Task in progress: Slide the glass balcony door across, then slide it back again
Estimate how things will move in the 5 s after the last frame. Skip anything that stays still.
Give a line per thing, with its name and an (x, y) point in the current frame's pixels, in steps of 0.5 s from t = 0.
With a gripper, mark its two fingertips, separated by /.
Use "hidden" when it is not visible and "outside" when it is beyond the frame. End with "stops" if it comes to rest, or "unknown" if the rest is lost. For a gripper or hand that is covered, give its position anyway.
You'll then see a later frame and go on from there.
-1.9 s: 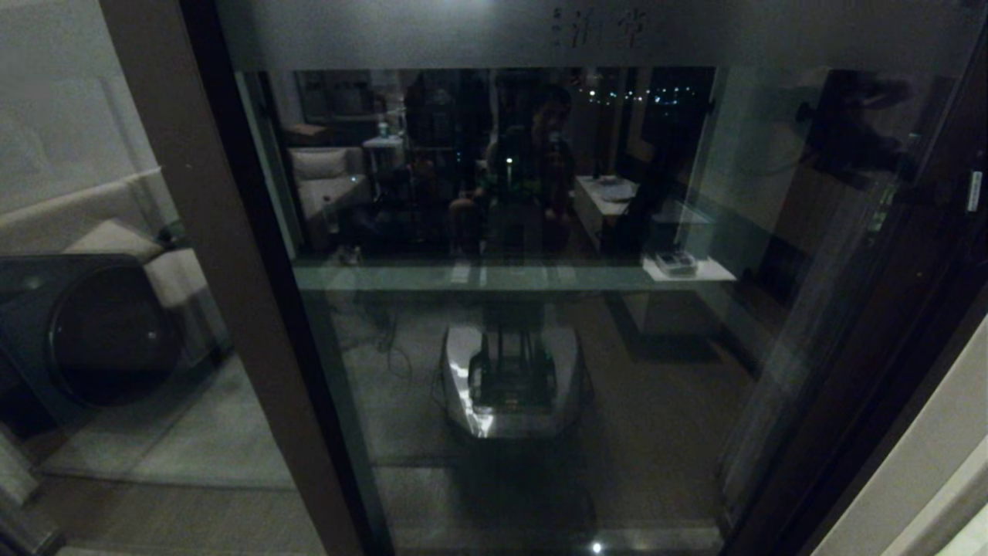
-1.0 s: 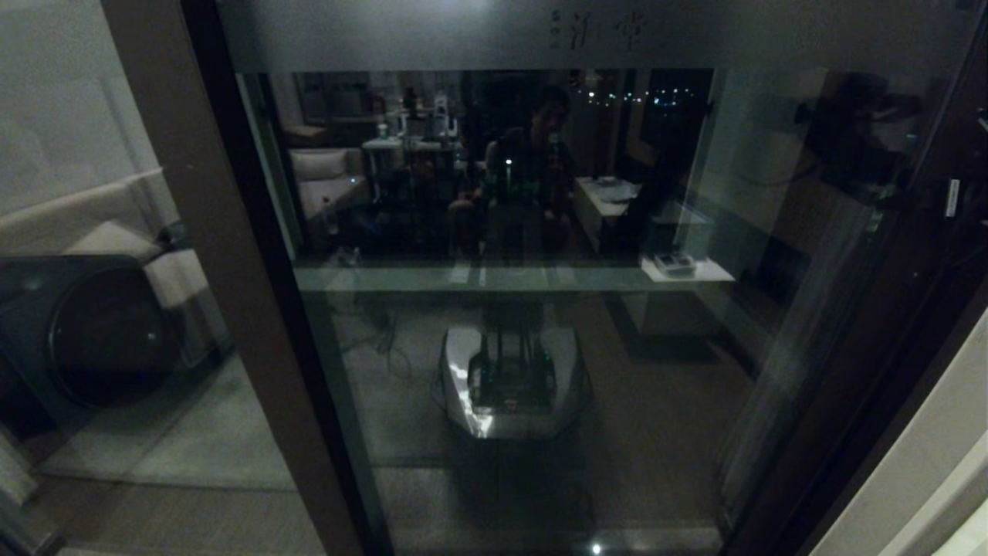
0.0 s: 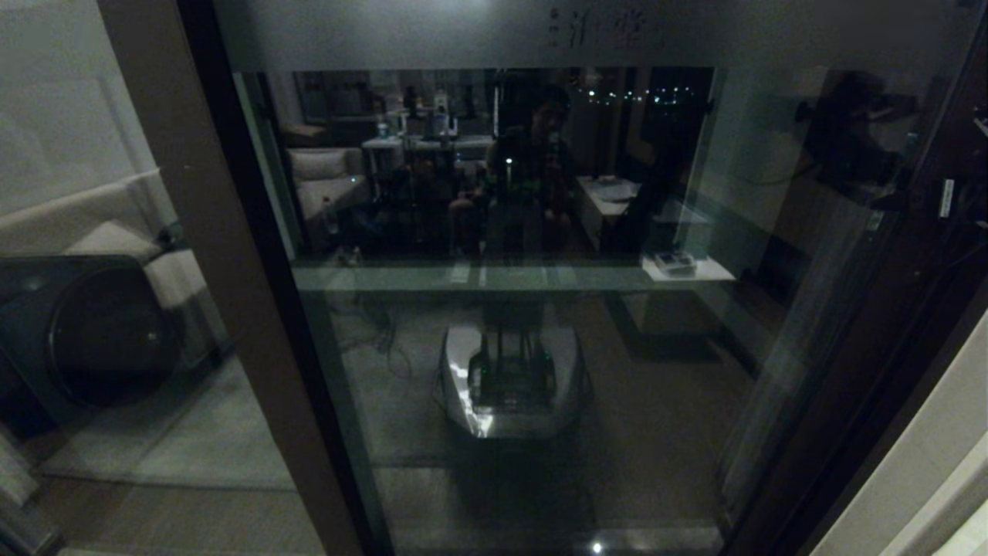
sliding glass door: (577, 275) (574, 275) (570, 275) (564, 275) (560, 275) (558, 275) (553, 275) (546, 275) (540, 275) stops
right gripper: (915, 196)/(912, 204) (913, 197)/(910, 205) (910, 198)/(907, 205) (904, 198)/(901, 205) (899, 198)/(896, 205) (896, 198)/(893, 205) (891, 198)/(888, 206) (888, 199)/(885, 207) (890, 198)/(887, 206) (891, 198)/(888, 205) outside

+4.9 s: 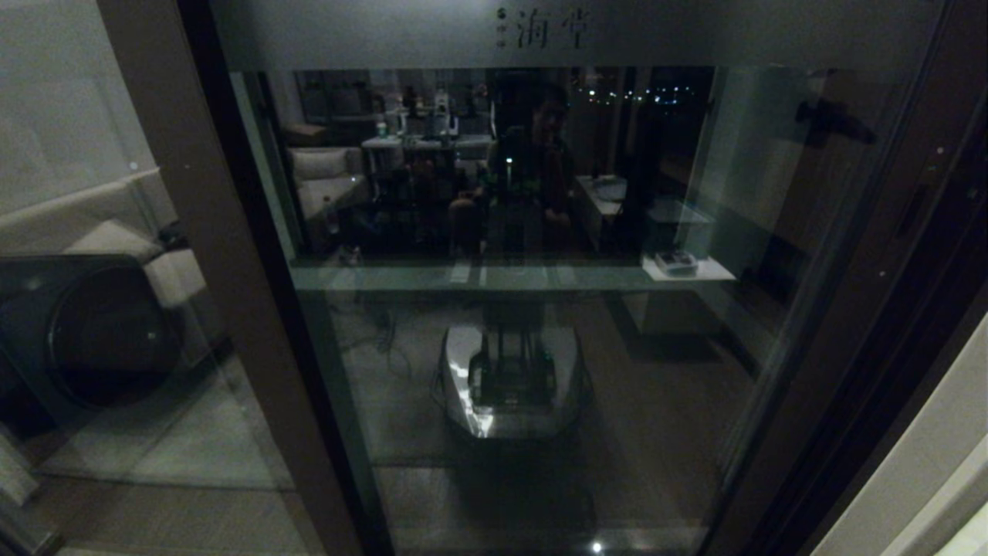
sliding glass door: (537, 275) (537, 275) (537, 275) (537, 275) (537, 275) (536, 275) (533, 275) (530, 275) (522, 275) (505, 275) (490, 275)
right gripper: outside outside outside outside outside (922, 186)/(919, 194) (918, 188)/(914, 196) (913, 190)/(910, 198) (904, 191)/(901, 199) (885, 193)/(882, 201) (868, 195)/(865, 203)

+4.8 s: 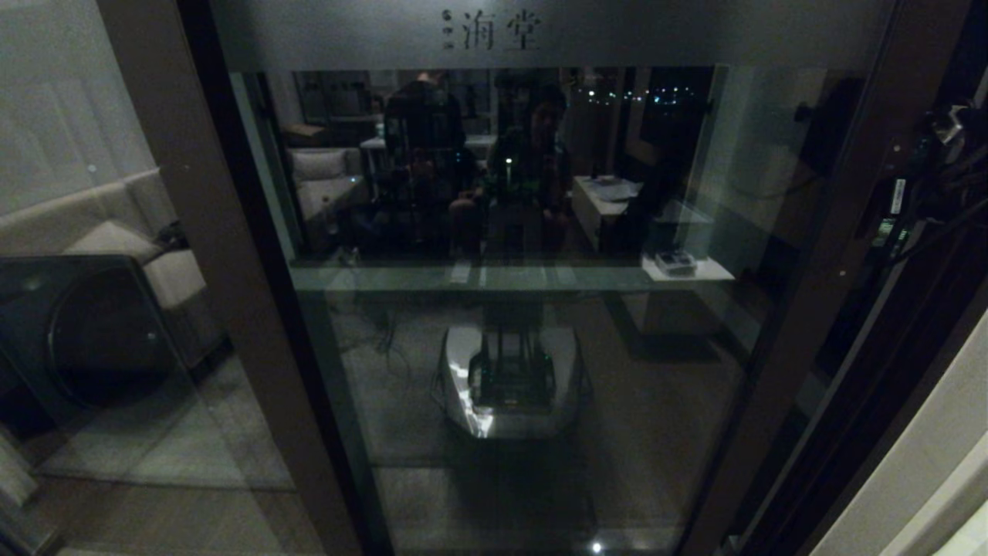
sliding glass door: (494, 275) (485, 275) (476, 275) (458, 275) (434, 275) (421, 277) (409, 280) (398, 276) (362, 275) (330, 275) (317, 275)
right gripper: (872, 195)/(869, 202) (862, 196)/(859, 204) (851, 196)/(848, 203) (831, 195)/(828, 203) (804, 196)/(801, 204) (787, 195)/(785, 202) (770, 193)/(769, 201) (766, 169)/(765, 176) (731, 172)/(730, 179) (722, 174)/(721, 182) (709, 175)/(707, 183)

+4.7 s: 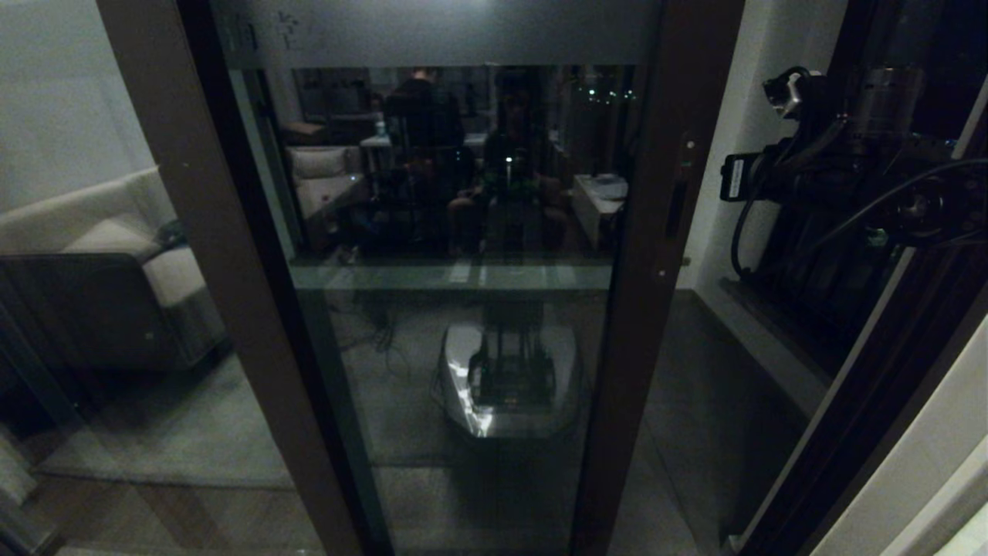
sliding glass door: (320, 275) (316, 275) (313, 275) (304, 275) (287, 275) (271, 275) (251, 275) (235, 275) (231, 275) stops
right gripper: (721, 175)/(719, 182) (703, 176)/(701, 184) (685, 177)/(683, 185) (669, 179)/(668, 187) (652, 181)/(650, 189) (629, 184)/(627, 192) (602, 189)/(601, 197) (584, 195)/(584, 202) outside outside outside

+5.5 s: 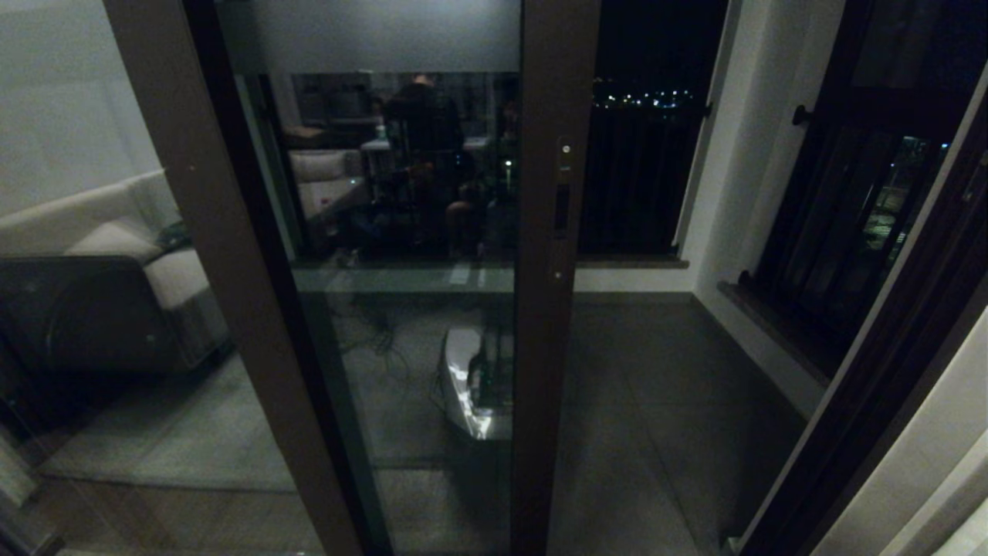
left gripper: outside outside outside outside outside outside outside (503, 159)/(503, 168) (584, 179)/(584, 188) (622, 208)/(622, 217) (627, 221)/(627, 230)

